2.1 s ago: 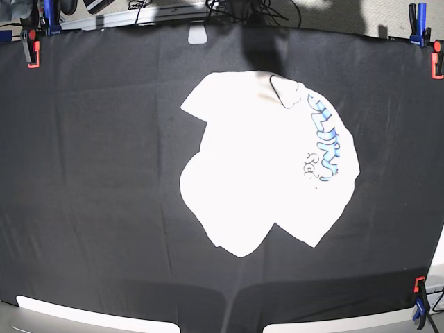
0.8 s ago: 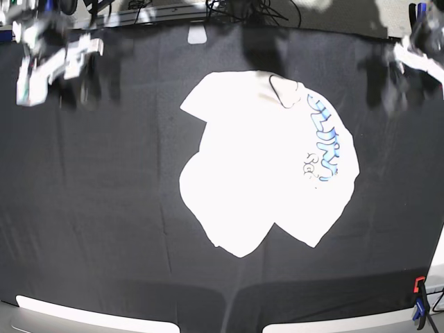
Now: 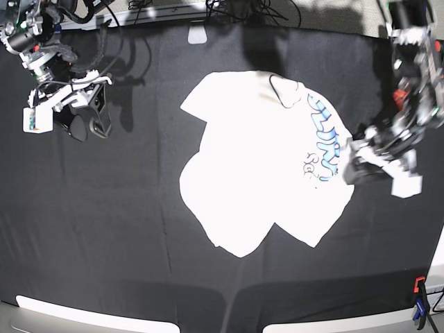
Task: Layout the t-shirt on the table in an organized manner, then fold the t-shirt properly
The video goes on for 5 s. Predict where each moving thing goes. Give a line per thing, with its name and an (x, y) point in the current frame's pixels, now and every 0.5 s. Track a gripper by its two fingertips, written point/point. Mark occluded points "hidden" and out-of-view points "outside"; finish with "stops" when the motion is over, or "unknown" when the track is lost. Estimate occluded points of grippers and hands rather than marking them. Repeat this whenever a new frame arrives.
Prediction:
white printed t-shirt: (267, 160) (267, 160) (267, 160) (266, 160) (277, 166) (297, 176) (297, 176) (297, 176) (297, 176) (300, 175) (306, 174)
robot's left gripper: (360, 181)/(345, 183) (374, 186)/(360, 188) (363, 169)/(350, 171) (348, 170)/(335, 171) (378, 220)/(378, 220) (391, 233)/(391, 233) (391, 231)/(390, 231) stops
robot's right gripper: (107, 132)/(88, 137) (108, 132)/(88, 136) (116, 129)/(96, 131) (116, 129)/(97, 131) (116, 129)/(97, 131) (201, 138)/(180, 147) (243, 182)/(226, 185) (261, 167)/(244, 169) (253, 172)/(239, 173) (250, 192)/(235, 193) (263, 183)/(252, 184)

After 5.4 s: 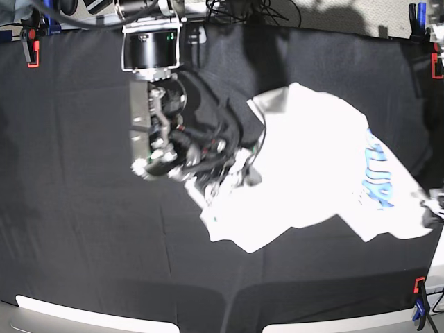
white printed t-shirt: (311, 173) (316, 189) (321, 185) (322, 185) (322, 185) (322, 185) (322, 185) (318, 190) (276, 205) (276, 232) (267, 230)
robot's left gripper: (427, 227)/(426, 227) (438, 227)/(437, 227) (437, 229)/(436, 229) (437, 229)/(436, 229) (437, 229)/(436, 229) (436, 229)/(436, 229) (436, 229)/(436, 229) (432, 213)/(432, 213) (410, 197)/(409, 197) (432, 231)/(432, 231) (381, 149)/(381, 149)
robot's right gripper: (259, 190)/(258, 190) (161, 223)/(160, 223) (179, 236)/(179, 236) (326, 200)/(325, 201) (325, 169)/(311, 190) (322, 159)/(314, 173) (312, 192)/(311, 192) (233, 245)/(232, 245) (144, 242)/(144, 242) outside outside

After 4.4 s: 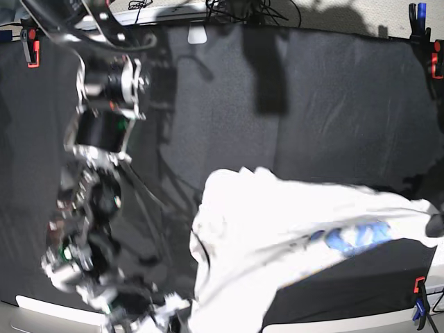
white printed t-shirt: (277, 232) (269, 230) (260, 228) (242, 224) (222, 220) (204, 194) (193, 168) (188, 164) (186, 161) (186, 161) (203, 162)
robot's left gripper: (429, 236)/(429, 236) (389, 153)/(388, 153) (320, 174)/(320, 173) (229, 144)/(229, 143) (122, 63)/(122, 62) (132, 87)/(124, 61) (165, 121)/(152, 96) (253, 193)/(229, 186) (251, 162)/(231, 161) (258, 163)/(239, 163) (243, 164)/(242, 164)
robot's right gripper: outside outside outside outside outside outside outside (115, 282)/(101, 280) (83, 208)/(72, 206) (67, 214)/(56, 212) (67, 214)/(56, 212)

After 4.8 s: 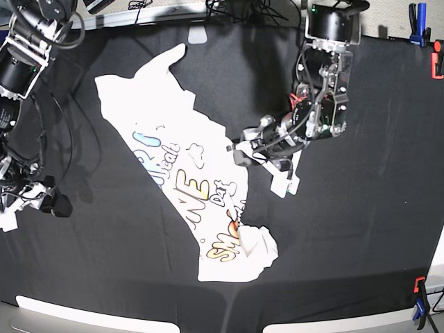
white printed t-shirt: (186, 161) (228, 163) (269, 165) (323, 174) (356, 178) (355, 177) (356, 177) (356, 177) (335, 185) (301, 199) (258, 196)
robot's left gripper: (237, 162)/(235, 162) (276, 169)/(276, 169) (358, 216)/(357, 216) (423, 262)/(423, 262) (436, 163)/(436, 163) (436, 165)/(436, 165) (436, 165)/(436, 165) (433, 165)/(433, 164) (433, 164)/(433, 164) (418, 157)/(418, 157) (337, 182)/(337, 182)
robot's right gripper: (67, 214)/(56, 212) (67, 214)/(56, 212) (96, 211)/(85, 209) (102, 210)/(91, 208) (178, 203)/(168, 203) (289, 168)/(275, 175) (321, 143)/(308, 153) (341, 110)/(334, 120) (287, 167)/(287, 167) (150, 230)/(149, 230) (19, 229)/(18, 229)

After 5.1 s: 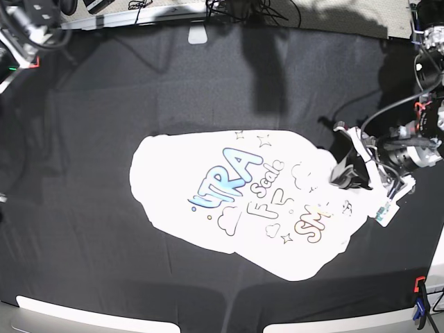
white printed t-shirt: (251, 194) (262, 191) (269, 187) (269, 187) (269, 187) (269, 187) (271, 186) (273, 187) (259, 174) (229, 156) (225, 142)
robot's left gripper: (333, 182)/(332, 182) (354, 150)/(354, 150) (408, 190)/(377, 179) (390, 252)/(363, 246) (352, 244)/(330, 244) (352, 237)/(330, 237) (378, 228)/(355, 230) (368, 209)/(345, 211) (334, 171)/(332, 171) (309, 143)/(308, 144) (310, 123)/(308, 122)
robot's right gripper: (1, 226)/(0, 226) (36, 217)/(35, 216) (99, 225)/(89, 226) (130, 217)/(119, 217) (136, 203)/(124, 205) (146, 184)/(135, 183) (152, 186)/(142, 185) (157, 180)/(151, 180) (132, 166)/(131, 166) (66, 172)/(65, 173) (74, 175)/(73, 175)

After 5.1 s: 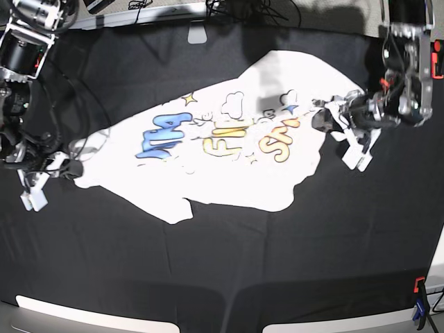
white printed t-shirt: (225, 139) (214, 128) (200, 111) (206, 103) stops
robot's left gripper: (316, 124)/(314, 124) (308, 81)/(306, 79) (304, 65)/(301, 64) (326, 89)/(298, 73) (354, 134)/(323, 125) (339, 122)/(313, 113) (319, 109)/(294, 98) (305, 108)/(305, 108) (306, 109)/(306, 109) (315, 120)/(315, 120) (314, 120)/(314, 120)
robot's right gripper: (79, 175)/(78, 175) (93, 128)/(92, 128) (56, 120)/(55, 120) (50, 124)/(39, 124) (51, 127)/(40, 127) (54, 134)/(44, 134) (54, 134)/(44, 134) (54, 135)/(44, 134) (45, 178)/(36, 177) (74, 201)/(62, 200) (111, 169)/(100, 171)

